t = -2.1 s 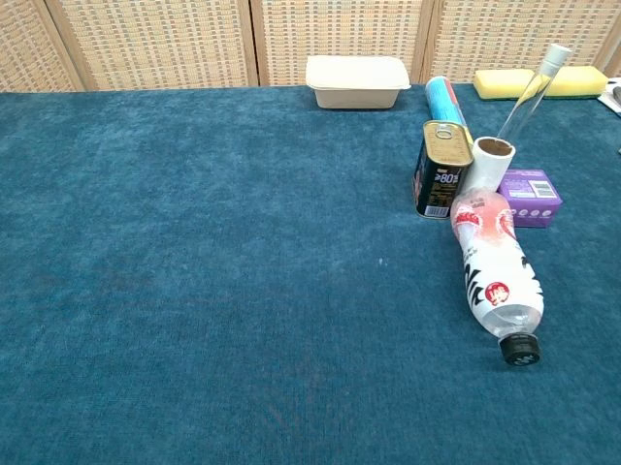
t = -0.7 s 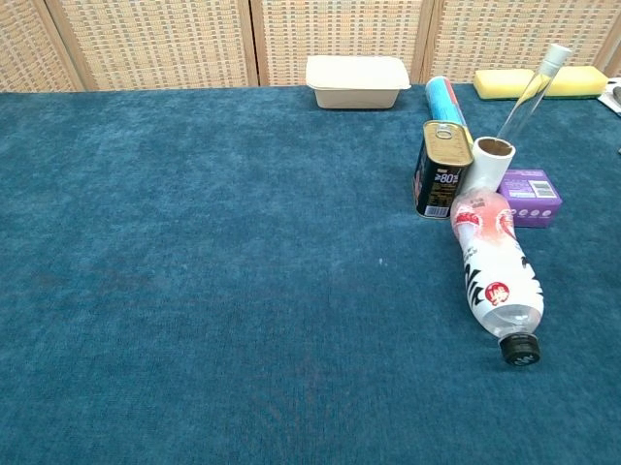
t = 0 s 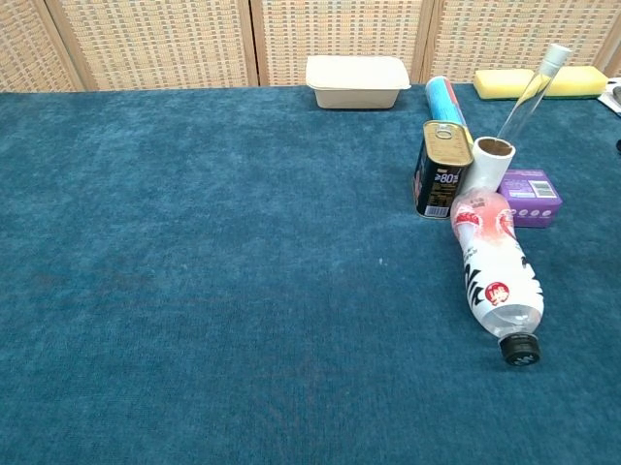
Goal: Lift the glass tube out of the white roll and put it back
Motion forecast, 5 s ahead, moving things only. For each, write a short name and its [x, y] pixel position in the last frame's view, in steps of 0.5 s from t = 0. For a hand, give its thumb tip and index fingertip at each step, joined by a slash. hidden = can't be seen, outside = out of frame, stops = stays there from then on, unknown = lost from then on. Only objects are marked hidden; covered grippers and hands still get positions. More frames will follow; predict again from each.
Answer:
glass test tube with white stopper: [518, 114] [518, 114] [518, 114] [518, 114] [513, 113] [504, 112] [509, 112] [516, 114] [518, 114] [519, 115] [523, 116]
black and silver robot hand: [617, 144]/[619, 66] [586, 141]/[597, 65] [553, 139]/[562, 66] [529, 140]/[536, 68] [509, 143]/[514, 70] [500, 156]/[498, 76] [505, 148]/[503, 80] [509, 140]/[511, 91] [507, 137]/[515, 99] [506, 135]/[519, 101] [505, 132]/[523, 101]

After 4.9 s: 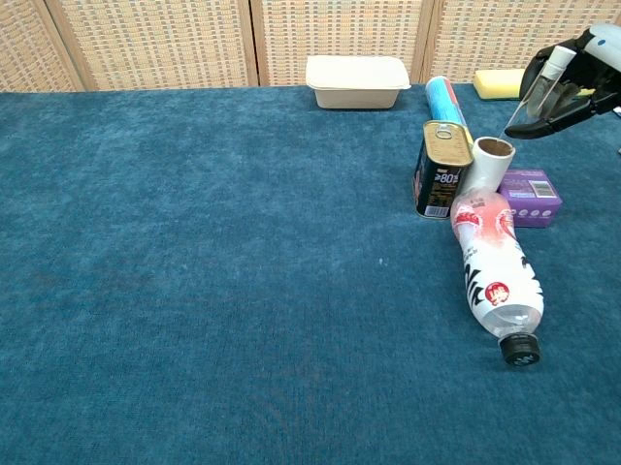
glass test tube with white stopper: [522, 115] [527, 117] [532, 112] [536, 108] [531, 110] [521, 119] [519, 106] [520, 90] [517, 77] [521, 59] [533, 34]
black and silver robot hand: [506, 132]/[522, 101] [504, 133]/[528, 103] [503, 126]/[533, 99] [500, 119]/[537, 95] [491, 118]/[533, 94] [480, 123]/[520, 101] [478, 108]/[520, 86] [476, 85]/[521, 63] [474, 59]/[521, 35] [478, 32]/[527, 6] [491, 3]/[540, 0]

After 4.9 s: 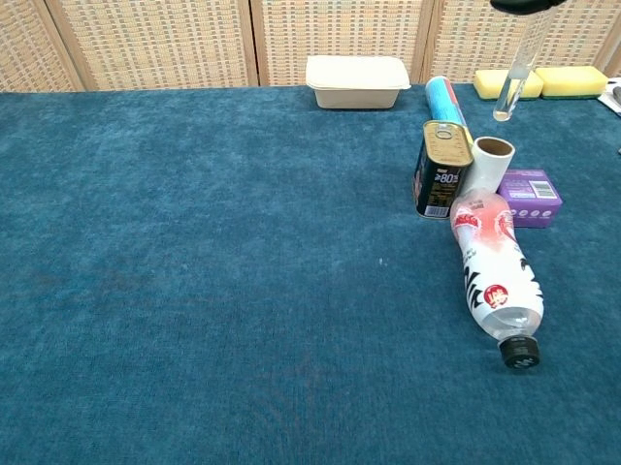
glass test tube with white stopper: [533, 31] [537, 44] [619, 21] hidden hidden hidden hidden hidden hidden hidden hidden
robot's right hand: [529, 9] [537, 11] outside outside outside outside outside outside outside outside outside

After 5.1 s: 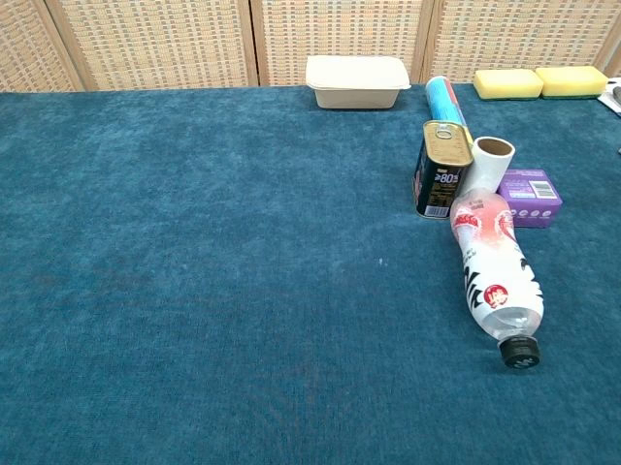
glass test tube with white stopper: hidden hidden [618, 93] [596, 41] [527, 61] [542, 37] [576, 15] [568, 32] [564, 16] [559, 27] [531, 34]
black and silver robot hand: outside outside outside outside [459, 31]/[508, 1] [493, 10]/[538, 0] outside outside outside outside outside

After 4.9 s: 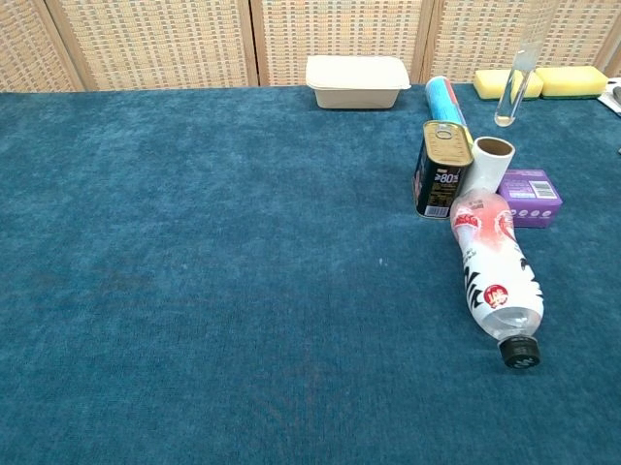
glass test tube with white stopper: [535, 32] [519, 40] [515, 50] [521, 62] [520, 75] [510, 85] [506, 98] [503, 104] [503, 110] [497, 115] [493, 117]
black and silver robot hand: outside [478, 0]/[522, 0] [478, 8]/[522, 0] [483, 22]/[526, 2] [482, 40]/[523, 20] [471, 62]/[511, 42] [466, 87]/[506, 67] [462, 98]/[501, 78] [463, 107]/[499, 87] [466, 109]/[481, 84] [471, 108]/[470, 72]

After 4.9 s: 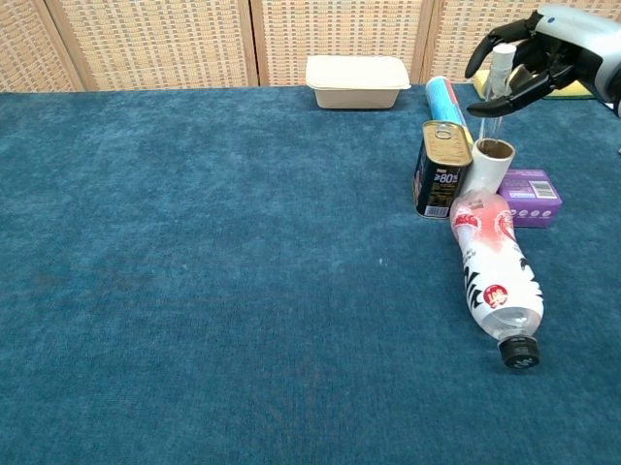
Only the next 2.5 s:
black and silver robot hand: [468, 109]/[468, 77] [486, 102]/[480, 52] [540, 57]/[532, 0] outside outside outside

